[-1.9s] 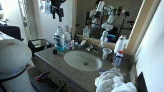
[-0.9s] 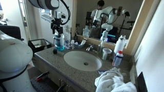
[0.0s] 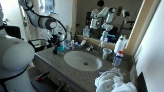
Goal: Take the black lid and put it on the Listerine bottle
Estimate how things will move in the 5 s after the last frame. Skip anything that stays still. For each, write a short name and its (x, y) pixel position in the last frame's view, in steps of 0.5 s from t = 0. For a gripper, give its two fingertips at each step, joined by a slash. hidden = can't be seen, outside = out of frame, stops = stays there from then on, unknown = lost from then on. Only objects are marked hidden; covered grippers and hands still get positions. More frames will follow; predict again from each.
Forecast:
black lid: (55, 51) (55, 51) (55, 52) (55, 47) (56, 39) (57, 32) (58, 24) (59, 25) stops
gripper: (56, 50)/(51, 46) (58, 52)/(54, 50) (58, 52)/(55, 51) (58, 47)/(55, 46) (59, 34)/(56, 33) (60, 24)/(57, 24) (60, 24)/(57, 24) (61, 26)/(58, 25) stops

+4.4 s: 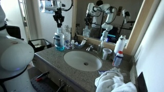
black lid: (59, 25) (59, 26) (59, 26) (60, 26) (60, 26) (60, 26) (60, 26) (59, 27) (59, 28) (59, 29) (59, 29)
gripper: (61, 25)/(59, 25) (62, 26)/(59, 25) (61, 26)/(58, 26) (62, 26)/(59, 26) (63, 26)/(60, 26) (62, 26)/(59, 25) (62, 27)/(59, 26) (61, 27)/(58, 27) (61, 28)/(58, 27) (61, 29)/(58, 29) (61, 30)/(58, 29)

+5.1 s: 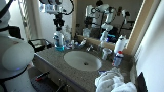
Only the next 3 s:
gripper: (61, 30)/(58, 29) (61, 30)/(58, 29) (61, 30)/(58, 29) (61, 30)/(59, 29) (62, 31)/(58, 30) (63, 29)/(58, 27) (63, 23)/(58, 22)

